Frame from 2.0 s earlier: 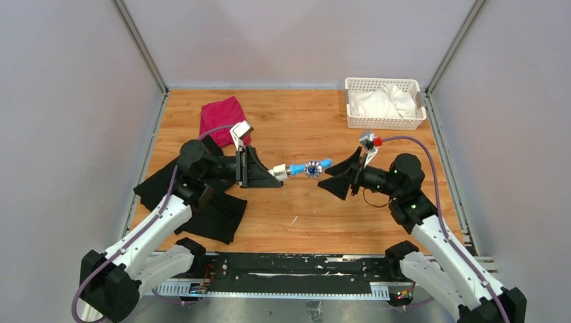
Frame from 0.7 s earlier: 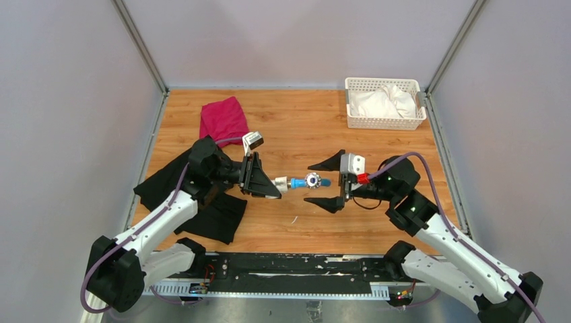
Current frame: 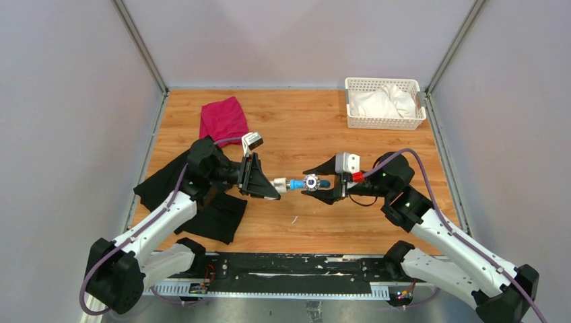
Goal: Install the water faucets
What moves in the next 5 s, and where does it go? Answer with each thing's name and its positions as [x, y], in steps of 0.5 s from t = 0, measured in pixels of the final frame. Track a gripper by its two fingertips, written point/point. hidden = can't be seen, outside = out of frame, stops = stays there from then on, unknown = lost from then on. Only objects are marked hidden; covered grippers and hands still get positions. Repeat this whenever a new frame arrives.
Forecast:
blue faucet with chrome knob: [310, 183] [308, 182] [306, 179] [300, 173] [298, 164] [296, 160] [299, 161] [302, 174] [310, 180] stops
white pipe elbow fitting: [277, 186] [276, 185] [275, 185] [272, 183] [269, 174] [265, 170] [269, 171] [268, 183] [276, 188] stops
robot's left gripper: [280, 197]/[279, 194] [279, 197]/[278, 194] [278, 195]/[276, 192] [277, 195]/[275, 193] [275, 183]/[275, 184] [271, 174]/[272, 176] [276, 175]/[276, 175] [275, 174]/[273, 174] [277, 181]/[274, 176] [280, 192]/[277, 180] [281, 190]/[280, 182]
robot's right gripper: [301, 191]/[302, 173] [299, 189]/[299, 179] [297, 188]/[297, 178] [290, 183]/[290, 173] [288, 177]/[288, 167] [286, 173]/[286, 164] [290, 173]/[290, 165] [293, 184]/[293, 179] [300, 188]/[300, 181] stops

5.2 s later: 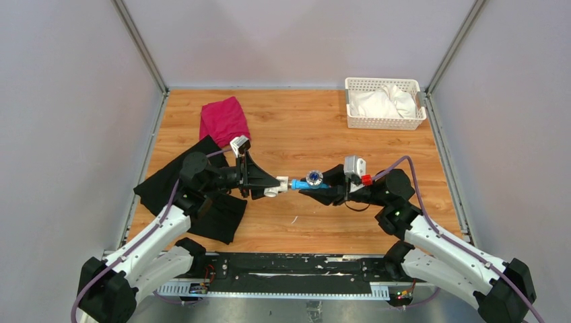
blue faucet with chrome knob: [310, 182] [309, 176] [305, 171] [302, 163] [300, 157] [309, 159] [310, 175] [310, 172] [308, 167] [304, 166] [303, 163]
white pipe elbow fitting: [277, 186] [275, 183] [272, 180] [269, 175] [267, 167] [274, 166] [275, 177] [275, 176] stops
robot's left gripper: [281, 189]/[280, 183] [280, 184]/[279, 178] [278, 182]/[277, 176] [274, 176]/[272, 172] [270, 166]/[267, 168] [278, 166]/[276, 166] [279, 179]/[278, 177] stops
robot's right gripper: [299, 189]/[300, 181] [297, 184]/[298, 176] [293, 179]/[294, 172] [288, 174]/[289, 167] [284, 176]/[284, 176] [309, 190]/[317, 176] [323, 190]/[335, 160] [307, 179]/[315, 155] [303, 174]/[305, 162] [302, 172]/[302, 168] [301, 169]/[303, 163]

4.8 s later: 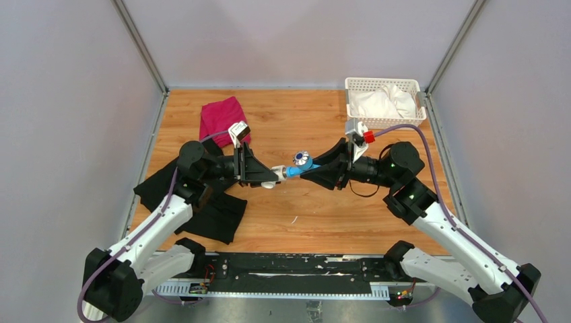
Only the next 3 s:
blue faucet with chrome knob: [302, 165] [303, 160] [301, 161] [299, 169] [311, 181] [314, 191] [317, 201]
white pipe elbow fitting: [273, 176] [272, 169] [270, 171] [268, 176] [283, 188] [289, 196] [292, 202]
robot's left gripper: [280, 180]/[279, 177] [278, 171]/[278, 167] [273, 171]/[275, 168] [269, 175]/[273, 174] [257, 164]/[269, 169] [245, 169]/[262, 169] [218, 164]/[242, 158]
robot's right gripper: [300, 172]/[302, 165] [300, 164]/[303, 159] [298, 166]/[300, 164] [298, 171]/[300, 172] [310, 184]/[314, 186] [307, 188]/[321, 193] [339, 158]/[366, 159]

